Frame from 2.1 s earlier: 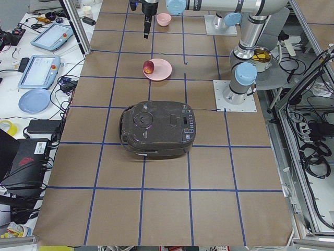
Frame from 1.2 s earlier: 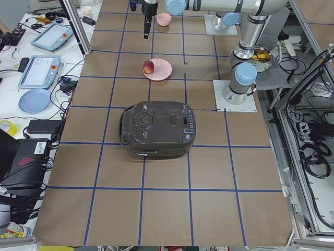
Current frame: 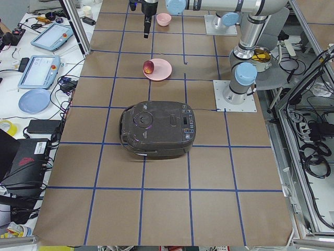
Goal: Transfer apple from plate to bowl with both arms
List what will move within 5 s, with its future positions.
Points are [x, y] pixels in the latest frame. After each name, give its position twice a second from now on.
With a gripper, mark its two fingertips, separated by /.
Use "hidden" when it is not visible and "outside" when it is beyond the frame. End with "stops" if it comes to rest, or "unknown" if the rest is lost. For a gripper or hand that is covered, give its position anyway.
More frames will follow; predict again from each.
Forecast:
red apple: [149, 67] [149, 67] [149, 67] [149, 67] [149, 67] [149, 67] [149, 67] [149, 65] [149, 61] [149, 57] [149, 55]
left gripper: [146, 38]/[147, 33] [147, 39]/[148, 34] [148, 41]/[149, 36] [146, 52]/[146, 46] [145, 62]/[146, 56] [147, 69]/[147, 63] [147, 71]/[148, 65] [147, 70]/[148, 64] [147, 66]/[148, 60] [147, 62]/[148, 56] [146, 60]/[148, 54]

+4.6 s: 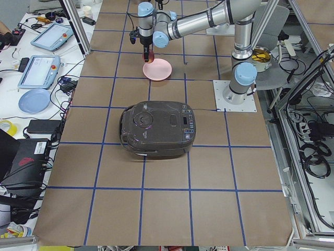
red apple: [149, 56] [149, 55] [149, 54] [150, 51] [154, 41] [158, 34] [161, 32] [164, 30] [165, 34] [165, 37] [165, 38]
left gripper: [147, 61]/[148, 55] [146, 60]/[148, 54] [146, 59]/[147, 53] [147, 56]/[148, 50] [153, 47]/[153, 40] [157, 39]/[158, 33] [161, 37]/[161, 31] [164, 35]/[164, 29] [164, 37]/[164, 32] [164, 40]/[164, 34] [161, 35]/[161, 29]
right gripper: [162, 17]/[162, 15] [163, 20]/[163, 18] [163, 23]/[163, 20] [163, 25]/[163, 22] outside outside outside outside outside outside outside

